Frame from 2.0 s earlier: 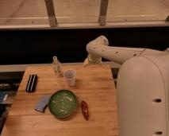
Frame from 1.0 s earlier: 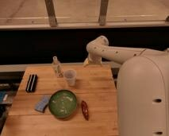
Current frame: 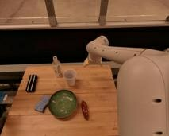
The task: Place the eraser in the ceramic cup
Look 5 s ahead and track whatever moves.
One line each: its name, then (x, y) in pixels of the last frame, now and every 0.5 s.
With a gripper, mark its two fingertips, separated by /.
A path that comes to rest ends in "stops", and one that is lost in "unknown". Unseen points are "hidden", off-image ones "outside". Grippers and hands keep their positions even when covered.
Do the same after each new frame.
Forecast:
robot's right gripper: (84, 66)/(99, 65) (84, 65)/(99, 63) (72, 61)/(87, 58) (54, 66)/(68, 59) (48, 69)/(62, 60) (44, 70)/(59, 61) (27, 76)/(41, 63) (21, 77)/(33, 64) (22, 77)/(34, 64) (24, 81)/(36, 69) (24, 85)/(36, 73)

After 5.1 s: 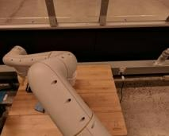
black and white striped eraser: (32, 83) (32, 83) (32, 83) (32, 83) (32, 83) (32, 83) (32, 83) (31, 83) (31, 83) (32, 84) (35, 80)
robot's right gripper: (23, 85)/(35, 74) (23, 88)/(36, 78) (26, 88)/(39, 79) (28, 86)/(41, 78) (26, 84)/(39, 76) (27, 83)/(39, 75) (28, 85)/(40, 76) (28, 87)/(40, 78) (28, 87)/(38, 80) (32, 83)/(34, 82) (34, 79)/(34, 78)

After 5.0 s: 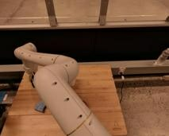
black and white striped eraser: (35, 80) (37, 71) (44, 64) (49, 61) (50, 62) (55, 62) (61, 63) (67, 65) (69, 68) (70, 70) (70, 71)
robot's right gripper: (34, 79)/(34, 78) (36, 69)/(37, 69) (44, 61)/(45, 61) (47, 58)/(48, 58) (48, 59)/(49, 58) (55, 59)/(56, 58) (61, 58)/(62, 58) (67, 61)/(68, 61) (69, 63)/(70, 63) (71, 66)/(72, 65) (71, 67)/(72, 67)

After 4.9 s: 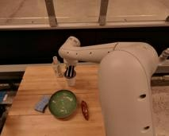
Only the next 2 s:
robot's right gripper: (71, 67)/(72, 66) (71, 67)/(72, 67) (70, 67)/(71, 67) (71, 66)/(72, 66) (68, 67)/(76, 66)

